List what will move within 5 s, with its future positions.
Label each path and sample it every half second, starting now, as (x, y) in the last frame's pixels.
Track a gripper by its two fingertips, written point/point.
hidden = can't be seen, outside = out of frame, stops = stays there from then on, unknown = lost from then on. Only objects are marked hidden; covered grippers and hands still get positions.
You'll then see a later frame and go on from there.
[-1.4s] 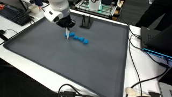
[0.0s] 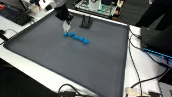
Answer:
white dough scraper with markers: (67, 27) (72, 22) (78, 19) (81, 18) (83, 19) (84, 19) (84, 20) (84, 21) stops
gripper: (68, 24)/(69, 24) (73, 20)/(74, 20) (80, 17)/(80, 17) (85, 17)/(85, 17) (86, 18)/(86, 19) (87, 19)/(87, 19) (87, 21)/(87, 21) (86, 22)/(86, 22) stops

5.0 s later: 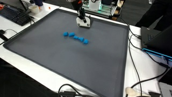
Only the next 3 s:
gripper: (86, 22)/(86, 22) (86, 22)/(86, 24) (86, 19)/(85, 24) (85, 16)/(84, 21) (83, 9)/(83, 15) (77, 5)/(82, 10) (70, 7)/(80, 12)

